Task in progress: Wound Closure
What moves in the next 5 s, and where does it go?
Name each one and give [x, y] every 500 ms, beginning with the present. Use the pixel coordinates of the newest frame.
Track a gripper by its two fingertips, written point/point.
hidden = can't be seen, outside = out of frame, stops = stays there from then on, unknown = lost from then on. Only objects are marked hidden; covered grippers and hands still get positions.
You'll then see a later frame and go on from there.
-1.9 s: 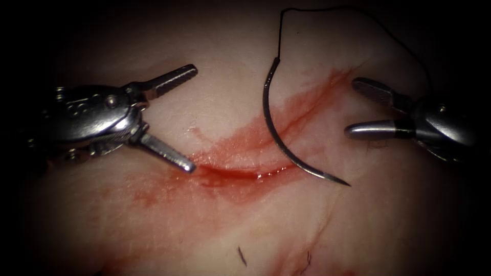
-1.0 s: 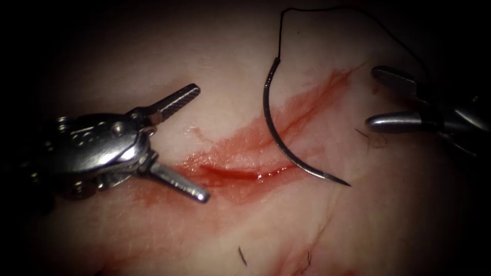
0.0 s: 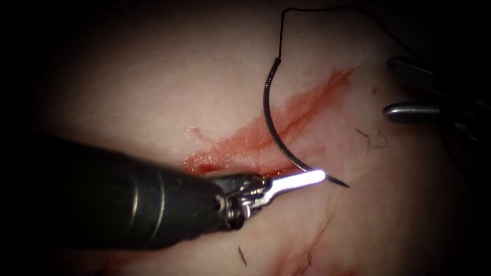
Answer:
curved suture needle: [282, 137] [281, 136] [272, 145] [262, 154] [265, 164] [275, 175] [285, 186] [288, 191] [294, 190] [297, 136] [301, 84]
black suture thread: [353, 23] [354, 21] [314, 19] [274, 16] [271, 20] [291, 28] [310, 36] [325, 37] [330, 37] [364, 31] [404, 27]
left gripper: [319, 179]/[325, 175] [312, 159]/[315, 154] [300, 174]/[299, 173] [287, 189]/[283, 192] [288, 204]/[282, 209] [298, 219]/[292, 224] [308, 234]/[302, 240] [309, 243]/[302, 249] [306, 219]/[274, 211] [247, 179]/[220, 194] [190, 155]/[178, 186]
right gripper: [388, 63]/[384, 113] [380, 65]/[376, 116] [370, 77]/[372, 125] [361, 89]/[369, 135] [333, 101]/[350, 144] [294, 112]/[320, 152] [260, 122]/[298, 161] [268, 137]/[288, 156] [275, 143]/[290, 156] [302, 89]/[307, 105] [333, 35]/[328, 53]

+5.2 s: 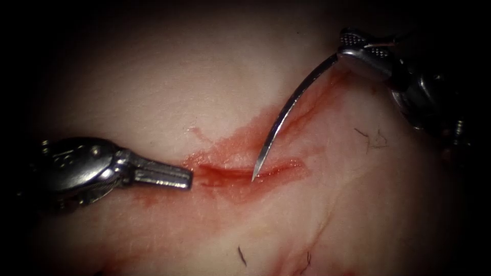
curved suture needle: [309, 86] [287, 64] [290, 78] [270, 103] [267, 100] [262, 104] [257, 109] [255, 117] [257, 120] stops
black suture thread: [416, 31] [393, 25] [402, 64] [381, 123] [382, 127] [377, 134] [371, 141] [363, 156] [365, 165] [365, 170] [360, 178]
left gripper: [192, 175]/[190, 185] [276, 191]/[277, 199] [249, 197]/[249, 205] [247, 209]/[247, 217] [244, 220]/[244, 228] stops
right gripper: [341, 34]/[338, 53] [314, 20]/[305, 38] [314, 38]/[307, 59] [284, 68]/[278, 89] [283, 62]/[276, 84] [276, 67]/[269, 88] [269, 73]/[263, 93] [262, 82]/[257, 102] [261, 86]/[257, 106] [262, 88]/[257, 107] [258, 90]/[254, 109]

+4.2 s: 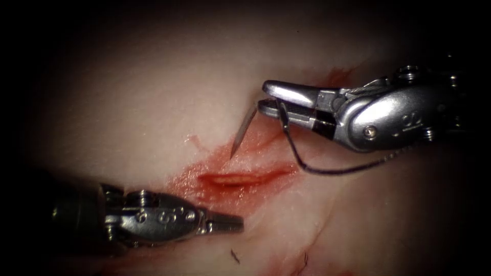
curved suture needle: [259, 120] [258, 122] [256, 123] [254, 124] [253, 124] [252, 124] [251, 125] [249, 127] [246, 131] [245, 137] [240, 145]
black suture thread: [368, 166] [363, 173] [358, 181] [353, 189] [353, 191] [353, 194] [351, 196] [347, 199] [345, 202] [344, 205] [331, 221]
right gripper: [264, 86]/[259, 106] [260, 89]/[256, 108] [257, 91]/[253, 110] [253, 94]/[249, 113] [252, 93]/[249, 112] [251, 92]/[248, 111] [250, 92]/[247, 112] [248, 95]/[245, 114] [245, 100]/[242, 119] [242, 107]/[239, 125] [233, 118]/[231, 135]

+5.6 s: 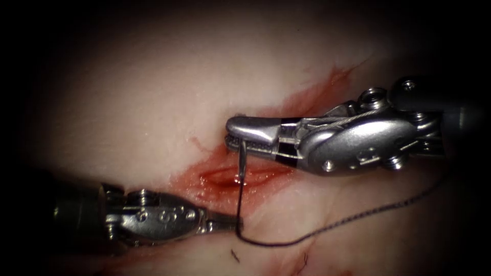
curved suture needle: [236, 150] [234, 149] [235, 147] [241, 141] [244, 138] [244, 138] [244, 138] [243, 139] [240, 140] [237, 142] [232, 148]
black suture thread: [326, 228] [331, 213] [335, 200] [337, 191] [337, 185] [336, 185] [337, 185] [337, 184] [334, 182] [332, 180] [337, 180]
left gripper: [242, 220]/[242, 228] [242, 221]/[242, 229] [242, 219]/[242, 227] [240, 214]/[240, 222] [238, 203]/[238, 211] [236, 193]/[237, 201] [235, 196]/[235, 204] [236, 195]/[236, 203] [235, 195]/[235, 203] stops
right gripper: [227, 124]/[226, 140] [227, 124]/[225, 140] [229, 121]/[227, 137] [235, 114]/[233, 131] [239, 110]/[237, 127] [239, 110]/[237, 127] [239, 110]/[237, 127] [238, 111]/[236, 128] [234, 112]/[232, 129] [231, 114]/[229, 131] [226, 120]/[224, 137]

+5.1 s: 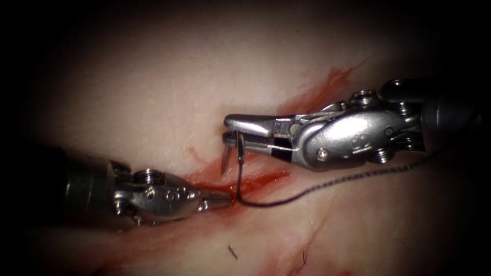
curved suture needle: [232, 149] [229, 154] [226, 157] [226, 159] [224, 162] [223, 166] [221, 169] [220, 172] [226, 166] [233, 160] [235, 154]
black suture thread: [338, 180] [340, 180] [337, 174] [330, 158] [328, 144] [328, 139] [324, 132] [323, 136] [331, 125] [340, 113] [341, 79]
left gripper: [232, 196]/[232, 204] [231, 197]/[231, 205] [231, 198]/[231, 206] [230, 199]/[230, 206] [229, 199]/[229, 207] [229, 200]/[229, 208] [229, 201]/[229, 208] [229, 202]/[229, 209] [230, 206]/[230, 213] [231, 211]/[230, 217] [226, 212]/[225, 219]
right gripper: [225, 121]/[223, 138] [221, 125]/[219, 142] [215, 128]/[214, 145] [213, 129]/[212, 146] [211, 130]/[210, 147] [210, 133]/[208, 151] [207, 136]/[206, 154] [206, 140]/[204, 159] [215, 131]/[213, 151] [225, 122]/[223, 141] [231, 110]/[229, 129]

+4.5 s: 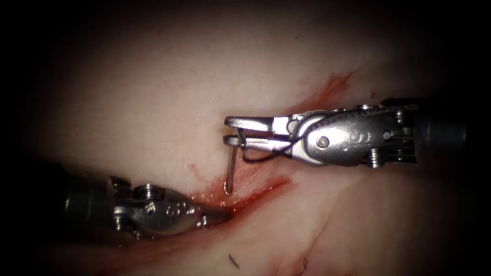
curved suture needle: [233, 159] [235, 153] [236, 147] [233, 142] [232, 137] [233, 137] [229, 145] [226, 151] [225, 155] [224, 158] [224, 161]
black suture thread: [341, 112] [341, 77] [341, 42] [291, 32] [259, 28] [263, 23] [257, 17] [259, 9] [272, 8] [297, 11] [321, 15]
left gripper: [231, 211]/[230, 218] [225, 213]/[224, 219] [220, 214]/[218, 221] [216, 215]/[215, 221] [215, 216]/[213, 222] [214, 218]/[213, 224] [214, 220]/[212, 227] [213, 224]/[212, 230] [213, 226]/[212, 232] stops
right gripper: [226, 121]/[224, 140] [231, 109]/[229, 128] [237, 97]/[234, 115] [232, 89]/[229, 104] [231, 83]/[228, 94] [235, 84]/[232, 91] [230, 93]/[227, 99] [225, 100]/[223, 105] [222, 106]/[220, 110] [221, 111]/[219, 115] [220, 117]/[219, 120]

